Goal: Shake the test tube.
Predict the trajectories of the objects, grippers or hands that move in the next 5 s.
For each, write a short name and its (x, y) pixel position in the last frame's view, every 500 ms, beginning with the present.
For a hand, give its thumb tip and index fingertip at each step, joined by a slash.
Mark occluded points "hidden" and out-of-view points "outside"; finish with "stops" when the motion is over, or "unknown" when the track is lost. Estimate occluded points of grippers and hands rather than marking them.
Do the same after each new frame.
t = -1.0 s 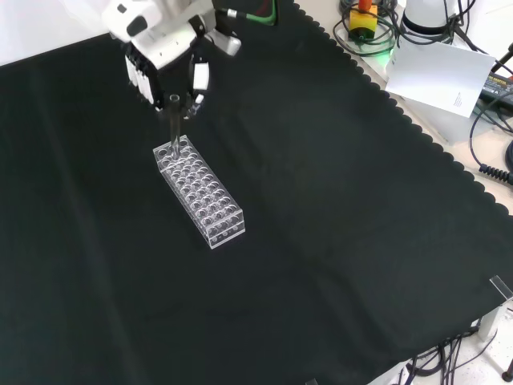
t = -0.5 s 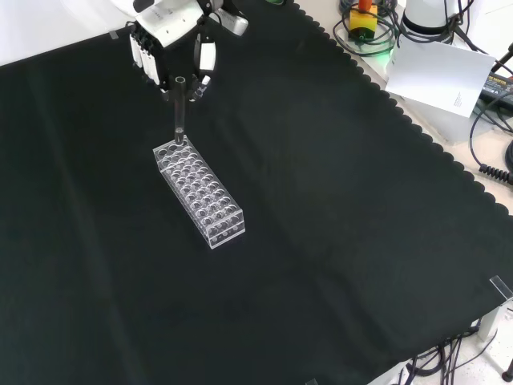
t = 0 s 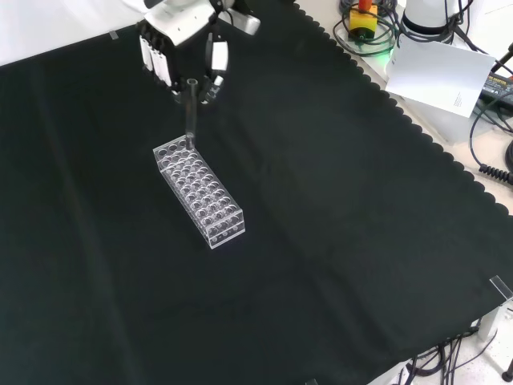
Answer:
clear glass test tube: (191, 115) (208, 130) (182, 98) (163, 67) (164, 71) (176, 98) (195, 130) (181, 101) (159, 52) (160, 53) (166, 86)
white and black robot hand: (200, 99)/(184, 97) (218, 112)/(203, 111) (191, 83)/(176, 80) (171, 54)/(157, 50) (172, 58)/(157, 53) (184, 84)/(169, 81) (205, 114)/(189, 112) (189, 87)/(174, 84) (167, 42)/(152, 36) (168, 42)/(153, 37) (174, 73)/(159, 69)

